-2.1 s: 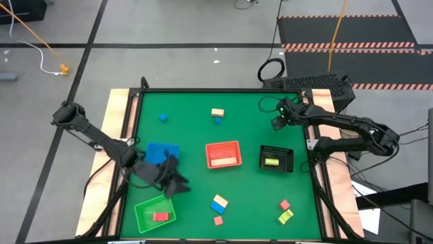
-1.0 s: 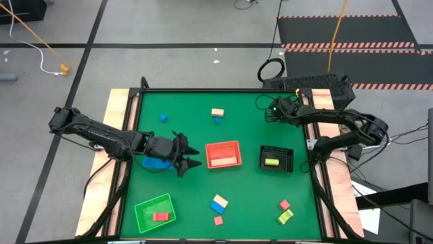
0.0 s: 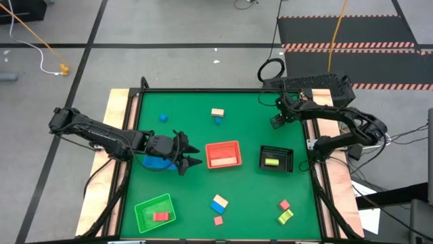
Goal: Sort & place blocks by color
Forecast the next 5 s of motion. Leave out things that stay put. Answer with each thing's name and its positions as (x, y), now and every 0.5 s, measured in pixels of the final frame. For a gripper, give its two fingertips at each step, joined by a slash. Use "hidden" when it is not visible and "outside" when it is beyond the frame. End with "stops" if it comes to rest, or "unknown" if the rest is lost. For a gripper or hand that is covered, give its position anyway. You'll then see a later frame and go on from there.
yellow cube: hidden hidden hidden (266, 131) hidden hidden (272, 155) (279, 162) (283, 166) stops
robot's left gripper: (200, 151)/(202, 161) (200, 151)/(203, 161) (201, 144)/(205, 154) (203, 132)/(207, 141) (201, 127)/(206, 136) (194, 126)/(201, 134) (179, 118)/(188, 125) (156, 114)/(167, 119) (157, 115)/(167, 119) (158, 116)/(167, 121) (161, 118)/(168, 121)
robot's right gripper: (279, 119)/(285, 116) (278, 120)/(282, 118) (269, 122)/(272, 120) (263, 145)/(265, 143) (275, 167)/(277, 164) (277, 167)/(282, 162) (270, 168)/(274, 162) (258, 163)/(260, 156) (257, 159)/(259, 152) stops

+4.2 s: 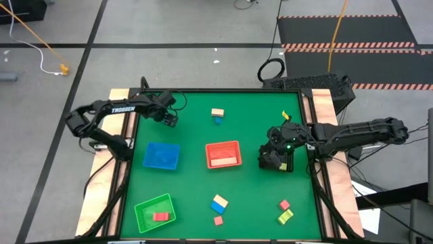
small blue block: hidden hidden hidden hidden (183, 136) (186, 151) hidden hidden hidden (162, 159) (162, 159)
robot's left gripper: (159, 116)/(168, 120) (158, 116)/(167, 120) (163, 119)/(167, 121) (169, 121)/(173, 123) (185, 134)/(188, 137) (175, 163)/(178, 166) (157, 157)/(162, 160) (156, 154)/(162, 158) (159, 155)/(166, 159) (184, 155)/(188, 159) (189, 148)/(193, 153)
robot's right gripper: (257, 159)/(259, 152) (258, 160)/(259, 152) (258, 160)/(259, 152) (256, 155)/(258, 147) (255, 150)/(258, 142) (255, 150)/(258, 141) (255, 150)/(258, 141) (255, 146)/(259, 137) (251, 138)/(254, 129) (239, 126)/(244, 118) (234, 113)/(240, 105)

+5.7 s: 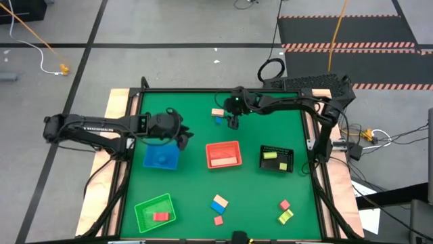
plain wooden block: (217, 113) (217, 113) (217, 113) (217, 113) (216, 109) (215, 126) (214, 138) (213, 139) (212, 142) (212, 142) (214, 146)
robot's left gripper: (190, 129)/(194, 134) (188, 116)/(193, 121) (190, 109)/(194, 113) (190, 110)/(195, 114) (192, 114)/(196, 120) (201, 126)/(203, 135) (208, 128)/(210, 141) (210, 134)/(211, 148) (214, 139)/(214, 146) (214, 140)/(214, 146) (215, 144)/(216, 150)
robot's right gripper: (223, 117)/(225, 107) (221, 114)/(223, 105) (220, 116)/(222, 107) (220, 118)/(220, 113) (219, 114)/(220, 110) (219, 129)/(219, 124) (219, 143)/(219, 138) (217, 145)/(217, 140) (216, 147)/(216, 142) (230, 153)/(230, 141) (238, 144)/(241, 133)

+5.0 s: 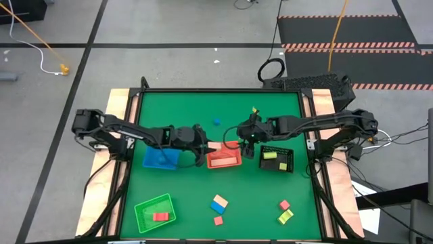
plain wooden block: (214, 146) (215, 151) (223, 151) (228, 150) stops
small blue block: (216, 121) (216, 121) (216, 121) (216, 121) (216, 121) (217, 121) (217, 119) (206, 123) (199, 126) hidden hidden
robot's left gripper: (215, 144)/(216, 150) (215, 150)/(216, 155) (216, 139)/(220, 151) (212, 120)/(216, 128) (209, 116)/(213, 124) (213, 114)/(216, 122) (215, 116)/(218, 122) (215, 114)/(217, 118) (183, 134)/(185, 139) (166, 147)/(170, 152) (161, 149)/(167, 158)
robot's right gripper: (238, 144)/(241, 133) (234, 141)/(238, 130) (234, 141)/(238, 130) (231, 131)/(235, 120) (232, 115)/(237, 106) (234, 117)/(238, 108) (234, 117)/(239, 108) (238, 120)/(243, 112) (245, 141)/(249, 133) (259, 169)/(264, 162) (264, 182)/(270, 176)

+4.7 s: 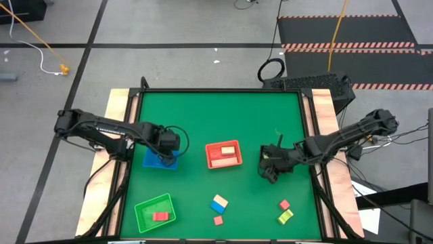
red cube: (285, 205) (285, 205) (285, 205) (285, 205) hidden hidden hidden (239, 171) (230, 157) (226, 156) (225, 154)
robot's left gripper: (163, 149)/(166, 153) (160, 150)/(168, 160) (172, 155)/(177, 163) (188, 156)/(191, 164) (188, 155)/(191, 164) (188, 154)/(192, 162) (201, 154)/(201, 165) (214, 159)/(212, 171) (220, 153)/(219, 166) (226, 151)/(225, 163) (229, 152)/(228, 160)
robot's right gripper: (261, 175)/(266, 169) (266, 185)/(271, 179) (275, 193)/(281, 186) (280, 199)/(288, 192) (280, 207)/(288, 200) (282, 210)/(287, 205) (263, 205)/(265, 202) (234, 173)/(234, 168) (228, 158)/(228, 154) (223, 157)/(223, 152) (223, 158)/(223, 154)

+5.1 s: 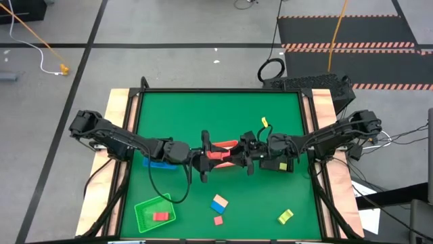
red cube: (225, 154) (222, 164) (202, 176) (188, 186) (175, 197) (166, 203) stops
robot's left gripper: (229, 152)/(228, 160) (226, 157)/(226, 165) (204, 174)/(204, 181) (169, 200)/(168, 207) (160, 201)/(162, 208) (168, 203)/(168, 212) (191, 194)/(188, 203) (195, 190)/(190, 199) stops
robot's right gripper: (223, 159)/(223, 155) (233, 169)/(230, 161) (251, 185)/(251, 178) (249, 189)/(249, 180) (251, 196)/(252, 187) (287, 206)/(294, 198) (291, 212)/(300, 207) (287, 215)/(293, 210) (288, 214)/(290, 213) (286, 213)/(290, 210) (282, 216)/(283, 215)

